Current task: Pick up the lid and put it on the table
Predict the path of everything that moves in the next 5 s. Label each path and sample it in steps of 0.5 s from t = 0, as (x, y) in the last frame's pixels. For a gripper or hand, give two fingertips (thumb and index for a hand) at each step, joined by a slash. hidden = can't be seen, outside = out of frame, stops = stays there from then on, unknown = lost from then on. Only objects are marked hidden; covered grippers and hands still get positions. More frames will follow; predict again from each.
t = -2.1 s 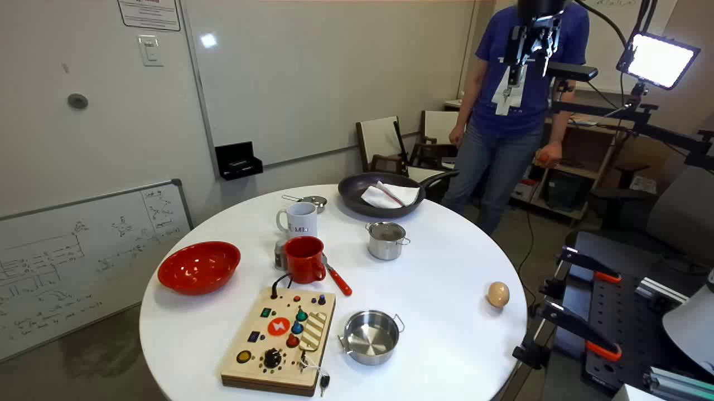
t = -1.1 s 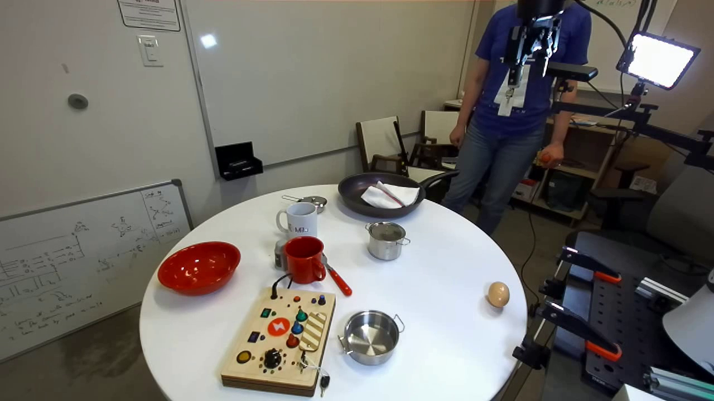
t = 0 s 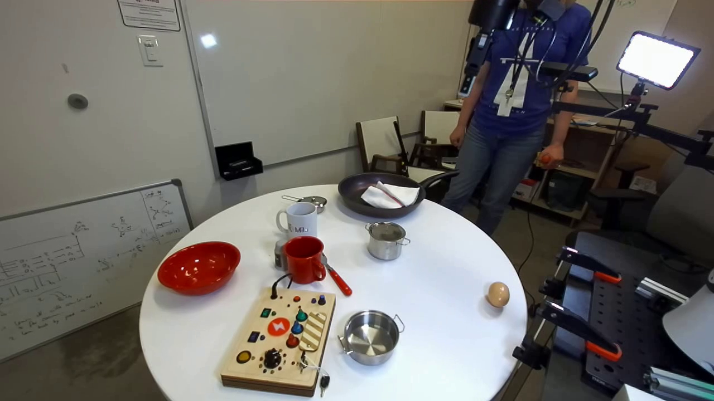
gripper: (465, 86)/(462, 95) (425, 136)/(435, 144) (411, 175)/(422, 183) (397, 178)/(394, 191) (396, 186)/(386, 202) (395, 197)/(386, 213) (394, 198)/(387, 214) (392, 210)/(386, 227) (384, 213)/(379, 230) (385, 213)/(379, 229) (387, 221)/(381, 238)

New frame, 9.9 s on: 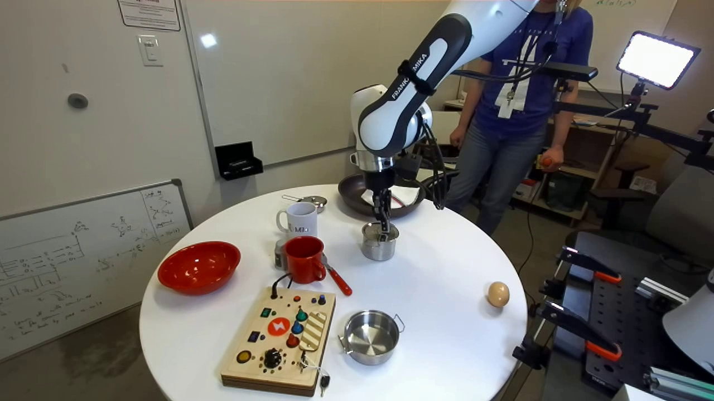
small round metal lid: (380, 232) (381, 232) (382, 227) (384, 221) (397, 214) (407, 210) (411, 208) (412, 209) (410, 212) (409, 216) (407, 218)
gripper: (387, 229)/(386, 231) (388, 230)/(388, 231) (387, 225)/(387, 226) (390, 218)/(389, 219) (403, 214)/(403, 215) (414, 208)/(414, 209) (417, 207)/(417, 207) (419, 208)/(419, 208) (417, 211)/(416, 211) (413, 215)/(412, 216) (415, 216)/(414, 217)

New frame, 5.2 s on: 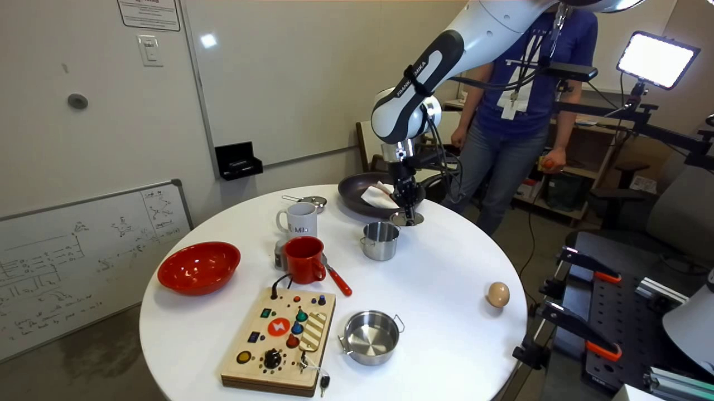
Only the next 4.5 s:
human hand on the right: (541, 160)/(546, 169) (541, 162)/(546, 170) (541, 162)/(546, 170) (541, 162)/(546, 170) (541, 162)/(546, 170) (541, 161)/(546, 170) (541, 161)/(546, 170) (540, 161)/(544, 169) (533, 161)/(537, 170) (527, 162)/(531, 170)
gripper: (413, 218)/(412, 218) (407, 224)/(406, 225) (406, 222)/(405, 222) (406, 220)/(404, 222) (412, 216)/(400, 224) (411, 208)/(394, 220) (410, 200)/(393, 212) (415, 194)/(395, 205) (424, 196)/(403, 207) (429, 196)/(407, 207)

